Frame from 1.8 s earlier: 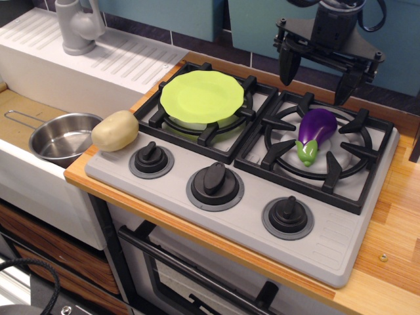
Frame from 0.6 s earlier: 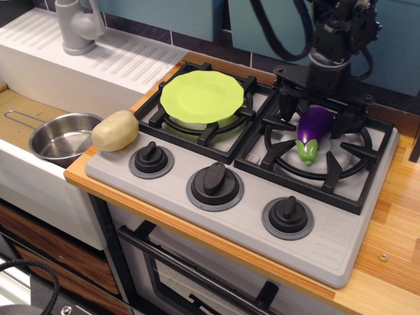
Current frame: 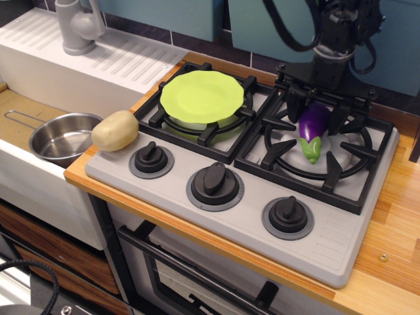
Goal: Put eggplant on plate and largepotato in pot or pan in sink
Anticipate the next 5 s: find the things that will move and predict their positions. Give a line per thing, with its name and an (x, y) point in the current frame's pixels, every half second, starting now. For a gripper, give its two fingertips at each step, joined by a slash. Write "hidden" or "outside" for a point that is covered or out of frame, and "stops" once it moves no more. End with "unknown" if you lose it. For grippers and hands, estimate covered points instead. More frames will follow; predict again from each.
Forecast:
purple toy eggplant: (314, 129) (316, 122) (301, 110) (259, 93) (217, 75) (221, 81) (225, 83) stops
black robot gripper: (293, 121)/(331, 134) (297, 114)/(335, 127) (283, 103)/(320, 116) (246, 85)/(278, 98) (208, 67)/(236, 79) (206, 67)/(234, 81) (202, 71)/(234, 87) (203, 72)/(238, 88) (201, 59)/(240, 77) (204, 56)/(242, 74) (206, 53)/(245, 72)

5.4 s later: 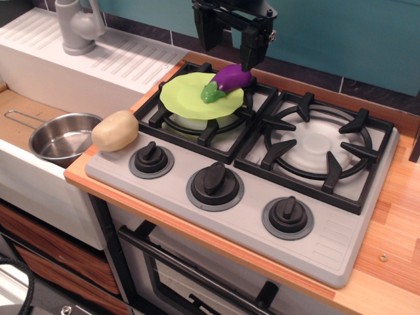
black robot gripper: (208, 51)/(247, 70) (165, 64)/(202, 88) (132, 76)/(169, 105) (113, 83)/(150, 112) (102, 89)/(138, 116) (103, 93)/(136, 120) (103, 93)/(136, 120) (103, 104)/(139, 132) (107, 112)/(143, 139) (105, 115)/(138, 143) (102, 119)/(133, 146)

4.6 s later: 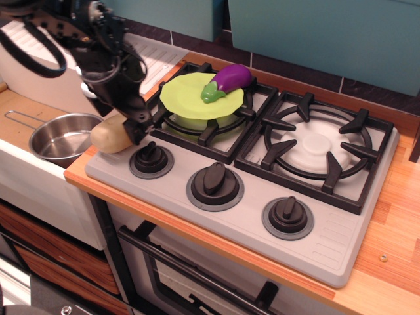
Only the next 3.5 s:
large beige potato: (114, 133) (112, 133) (111, 132) (110, 133) (107, 132) (87, 135) (73, 135) (64, 134)
black robot gripper: (103, 116)/(136, 144) (101, 120)/(133, 146) (100, 124)/(129, 148) (99, 127)/(127, 150) (96, 127)/(122, 150) (76, 122)/(99, 141) (63, 118)/(85, 137) (56, 116)/(77, 136)

